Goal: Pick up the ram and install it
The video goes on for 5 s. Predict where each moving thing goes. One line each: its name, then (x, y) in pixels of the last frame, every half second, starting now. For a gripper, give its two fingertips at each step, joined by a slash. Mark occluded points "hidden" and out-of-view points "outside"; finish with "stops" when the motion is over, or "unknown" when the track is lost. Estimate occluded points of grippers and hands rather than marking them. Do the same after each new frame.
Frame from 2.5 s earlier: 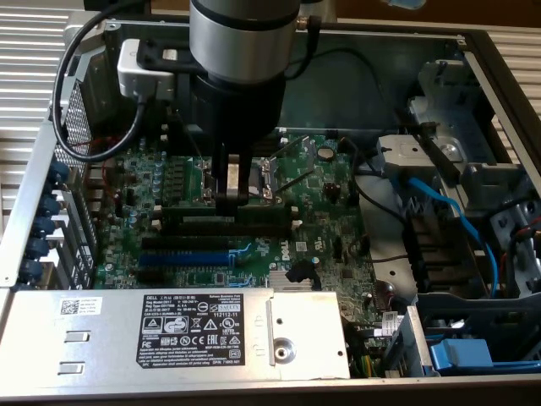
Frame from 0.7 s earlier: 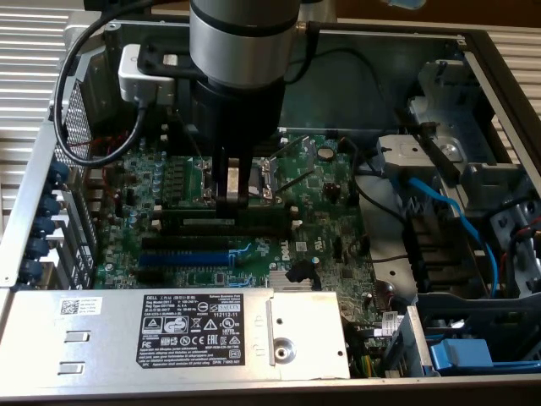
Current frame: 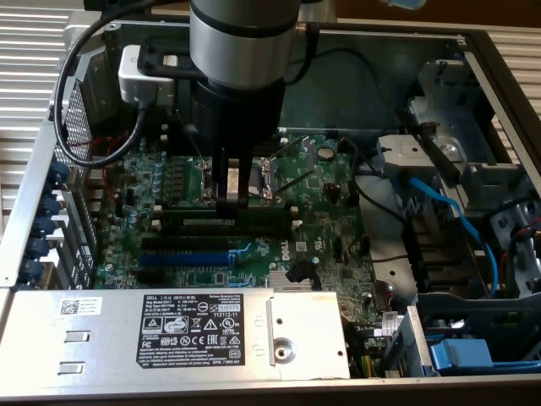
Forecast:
gripper: (228, 213)/(228, 215) (228, 213)/(228, 215) (228, 213)/(228, 215) (228, 210)/(228, 218) (228, 210)/(228, 218) (228, 210)/(228, 218) (228, 206)/(228, 214) stops

